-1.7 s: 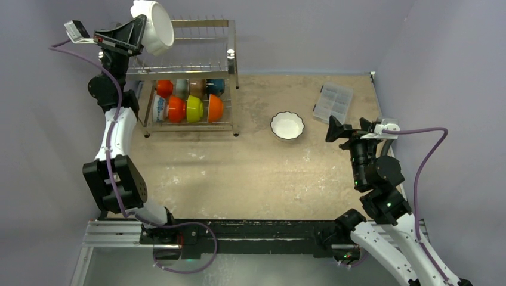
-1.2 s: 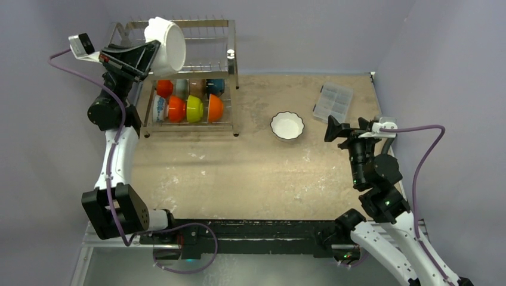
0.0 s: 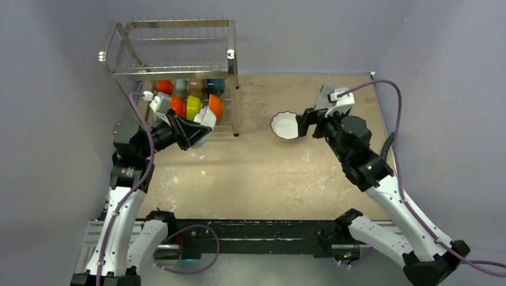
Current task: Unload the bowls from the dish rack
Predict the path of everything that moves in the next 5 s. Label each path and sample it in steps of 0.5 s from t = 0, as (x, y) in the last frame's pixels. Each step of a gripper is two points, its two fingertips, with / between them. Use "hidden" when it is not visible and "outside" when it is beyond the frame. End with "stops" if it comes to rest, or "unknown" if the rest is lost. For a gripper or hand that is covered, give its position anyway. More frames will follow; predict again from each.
white scalloped bowl: (202, 126) (223, 147) (241, 165) (246, 171) (247, 170) (248, 169) (252, 165) (259, 153) (267, 140) (278, 122) (283, 114)
robot's left gripper: (209, 126)/(211, 128) (227, 153)/(228, 154) (249, 180)/(250, 182) (257, 189)/(257, 191) (257, 189)/(258, 192) (257, 189)/(257, 191) (259, 169)/(265, 187) (224, 135)/(240, 152) (185, 131)/(207, 138) (158, 130)/(184, 131) (150, 132)/(178, 131)
robot's right gripper: (298, 115)/(323, 110) (280, 122)/(303, 116) (268, 128)/(288, 120) (259, 145)/(275, 136) (251, 166)/(262, 156) (257, 162)/(258, 161) (262, 160)/(262, 160) (266, 151)/(267, 150) (281, 135)/(282, 135) (298, 117)/(298, 117) (297, 118)/(297, 118)

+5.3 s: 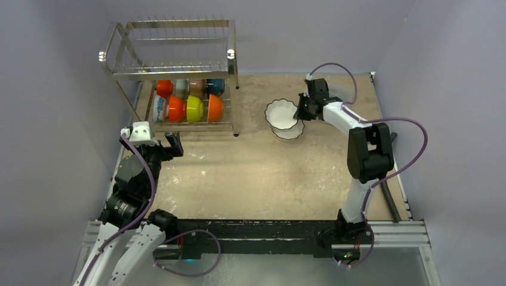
robot's right gripper: (296, 117)/(297, 117) (293, 115)/(293, 115) (292, 114)/(293, 114) (301, 118)/(301, 118) (300, 123)/(301, 123) (300, 124)/(300, 124) (300, 123)/(301, 123) (299, 121)/(305, 121) (304, 117)/(307, 117) (305, 122)/(306, 122) (308, 109)/(316, 109)

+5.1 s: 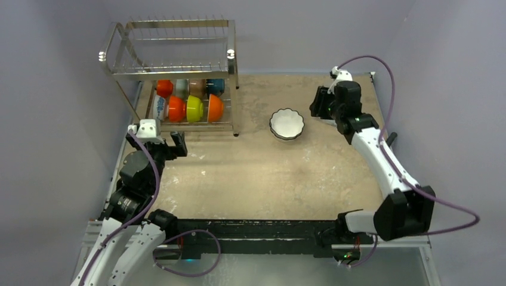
robot's left gripper: (156, 132)/(183, 132) (169, 133)/(194, 133) (192, 129)/(215, 129) (202, 123)/(225, 124) (203, 115)/(225, 115) (204, 111)/(224, 110) (206, 110)/(224, 109) (209, 111)/(226, 113) (210, 108)/(228, 110) (211, 108)/(230, 108) (213, 105)/(230, 104)
robot's right gripper: (311, 106)/(323, 107) (327, 112)/(353, 113) (337, 122)/(364, 122) (340, 134)/(367, 134) (342, 136)/(369, 135) (338, 135)/(365, 134) (336, 135)/(363, 133) (335, 134)/(362, 133) stops

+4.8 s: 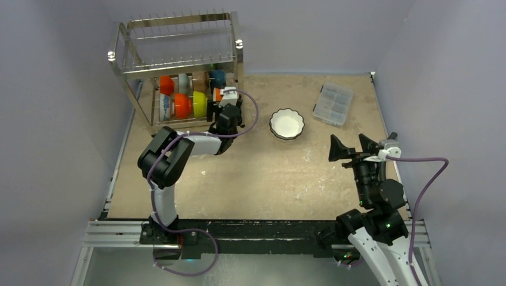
robot's left gripper: (212, 106)/(231, 106) (213, 103)/(228, 102) (212, 102)/(230, 102) (214, 103)/(229, 102) (212, 102)/(228, 100) (212, 101)/(226, 99) (214, 101)/(226, 100) (217, 100)/(229, 99) (216, 97)/(226, 95) (218, 100)/(231, 100) (221, 101)/(234, 102)

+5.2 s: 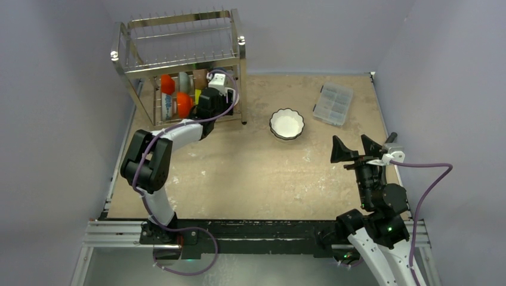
orange bowl with white inside: (225, 97) (228, 99) (227, 99) (228, 97) (228, 99) (224, 96) (225, 112) (233, 134) (241, 153) (242, 159) (244, 163)
robot's left gripper: (218, 102)/(232, 103) (214, 103)/(230, 101) (214, 108)/(226, 103) (219, 107)/(222, 105) (219, 106)/(220, 105) (213, 103)/(214, 103) (213, 118)/(214, 117) (220, 138)/(221, 138) (229, 155)/(230, 155) (230, 158)/(231, 158) (230, 162)/(231, 162)
robot's right gripper: (335, 134)/(362, 133) (335, 134)/(362, 133) (336, 135)/(362, 134) (335, 135)/(362, 134) (336, 135)/(362, 134) (335, 135)/(362, 134) (327, 127)/(353, 126) (297, 133)/(319, 127) (264, 150)/(282, 142) (252, 160)/(266, 153) (254, 154)/(257, 153)

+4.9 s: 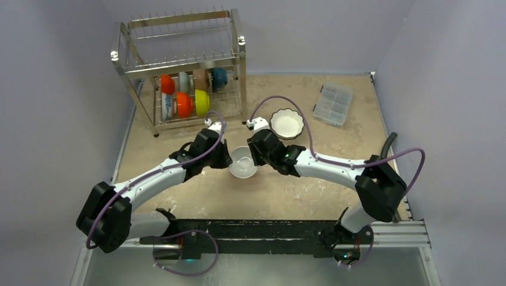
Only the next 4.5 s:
orange bowl with white inside: (244, 162) (248, 167) (277, 155) (309, 144) (319, 143) stops
robot's left gripper: (230, 161)/(232, 161) (223, 155)/(232, 156) (204, 149)/(223, 149) (200, 152)/(220, 150) (199, 151)/(219, 150) (197, 152)/(217, 150) (196, 146)/(217, 144) (195, 134)/(217, 132) (196, 122)/(218, 122) (197, 115)/(217, 114)
robot's right gripper: (253, 155)/(258, 152) (260, 160)/(260, 160) (292, 152)/(292, 152) (325, 146)/(326, 146) (331, 148)/(333, 148) (332, 137)/(341, 141) (337, 128)/(350, 134) (333, 118)/(353, 124) (339, 124)/(365, 128) (337, 131)/(364, 134)

